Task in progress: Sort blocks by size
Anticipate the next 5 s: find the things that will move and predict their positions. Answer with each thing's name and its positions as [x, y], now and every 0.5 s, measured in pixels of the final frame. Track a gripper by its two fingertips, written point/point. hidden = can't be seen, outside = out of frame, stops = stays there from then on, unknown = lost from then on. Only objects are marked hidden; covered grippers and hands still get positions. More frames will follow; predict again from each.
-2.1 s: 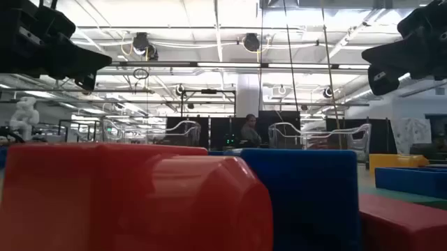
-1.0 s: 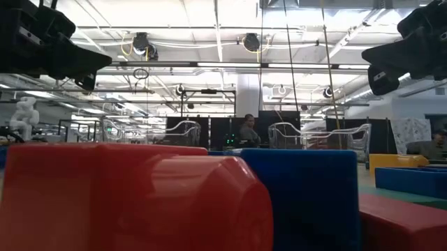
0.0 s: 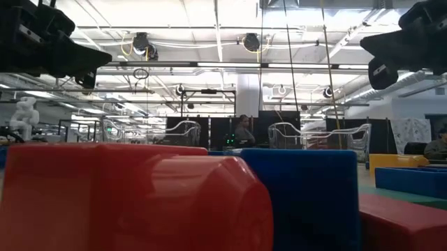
robot's left gripper: [112, 60]/[111, 60] [115, 71]/[114, 71] [130, 74]/[130, 74] [145, 65]/[145, 62] [176, 45]/[178, 43] [183, 14]/[185, 11] [189, 27]/[191, 26] [190, 50]/[191, 49] [192, 82]/[193, 81] [202, 103]/[202, 103] [207, 95]/[208, 95]
robot's right gripper: [361, 42]/[361, 42] [348, 63]/[348, 63] [342, 78]/[342, 78] [329, 78]/[331, 85] [336, 107]/[341, 110] [369, 136]/[375, 134] [372, 156]/[377, 151] [372, 168]/[376, 163] [373, 169]/[375, 168] [336, 144]/[339, 144] [305, 114]/[308, 115]

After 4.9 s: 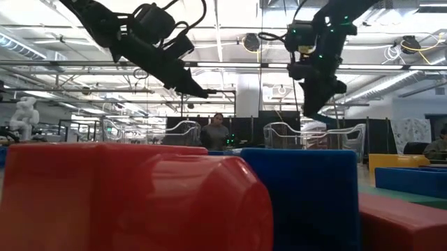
flat blue block: [322, 119] [324, 123] [314, 128] hidden hidden hidden hidden hidden hidden hidden hidden
robot's left gripper: [207, 95]/[208, 95] [208, 93]/[209, 93] [210, 88]/[211, 89] [209, 90]/[210, 91] [210, 88]/[211, 89] [212, 85]/[213, 86] stops
robot's right gripper: [306, 115]/[309, 116] [314, 122]/[319, 122] [304, 126]/[308, 127] [293, 139]/[299, 140] [293, 138]/[304, 138] [317, 103]/[326, 103] [357, 107]/[364, 106] [377, 154]/[389, 151] [369, 168]/[382, 166] [375, 168]/[381, 167] [316, 131]/[321, 132]

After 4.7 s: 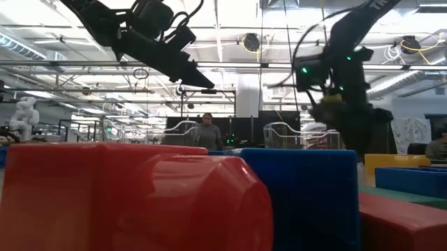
flat dark purple block: hidden hidden [298, 116] [296, 134] [291, 144] hidden hidden hidden hidden hidden hidden
robot's left gripper: [213, 85]/[214, 86] [213, 85]/[214, 86] [213, 85]/[214, 85] [213, 85]/[214, 85] [213, 85]/[214, 86] [213, 85]/[213, 86] [212, 86]/[213, 86] [202, 74]/[203, 74] [182, 67]/[183, 67] [169, 66]/[171, 66] [169, 66]/[171, 66]
robot's right gripper: [355, 157]/[359, 158] [295, 112]/[299, 115] [292, 109]/[297, 111] [292, 137]/[297, 138] [287, 145]/[293, 146] [288, 147]/[297, 147] [268, 122]/[276, 123] [249, 111]/[253, 110] [245, 140]/[243, 138] [248, 158]/[244, 155] [257, 158]/[251, 157]

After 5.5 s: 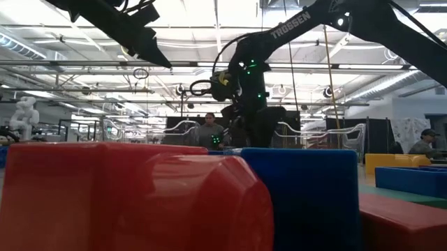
robot's right gripper: [266, 153]/[261, 154] [273, 153]/[255, 154] [276, 162]/[262, 161] [273, 167]/[268, 167] [266, 145]/[262, 146] [259, 107]/[261, 107] [285, 122]/[289, 122] [287, 138]/[294, 137] [265, 122]/[275, 124] [226, 117]/[232, 118] [238, 142]/[238, 140]

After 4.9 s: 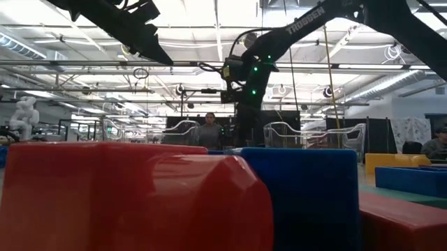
robot's left gripper: [171, 63]/[173, 63] [172, 62]/[174, 62] [172, 62]/[174, 62] [174, 58]/[176, 58] [177, 62]/[179, 62] [179, 63]/[181, 63] [203, 91]/[204, 91] [212, 127]/[212, 127] [205, 153]/[205, 153] stops
robot's right gripper: [239, 141]/[240, 139] [245, 157]/[242, 154] [234, 156]/[229, 153] [243, 162]/[239, 159] [233, 155]/[229, 153] [233, 155]/[230, 152] [250, 117]/[250, 117] [266, 74]/[266, 74] [290, 91]/[290, 91] stops

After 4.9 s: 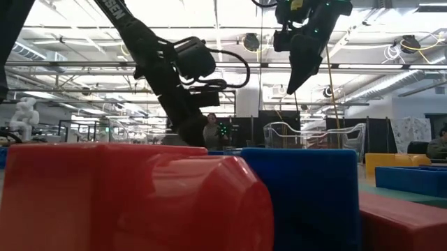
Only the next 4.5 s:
robot's left gripper: [205, 155]/[205, 155] [204, 162]/[204, 162] [196, 150]/[196, 150] [199, 165]/[199, 165] [229, 160]/[229, 160] [234, 156]/[234, 156] [245, 160]/[245, 160] [239, 156]/[239, 156] [200, 142]/[200, 142] [194, 140]/[194, 140]
robot's right gripper: [288, 94]/[288, 94] [288, 92]/[288, 92] [282, 88]/[282, 89] [249, 127]/[249, 128] [261, 147]/[255, 144] [256, 151]/[245, 146] [269, 152]/[259, 148] [267, 149]/[255, 147] [263, 150]/[251, 148] [265, 173]/[254, 169]

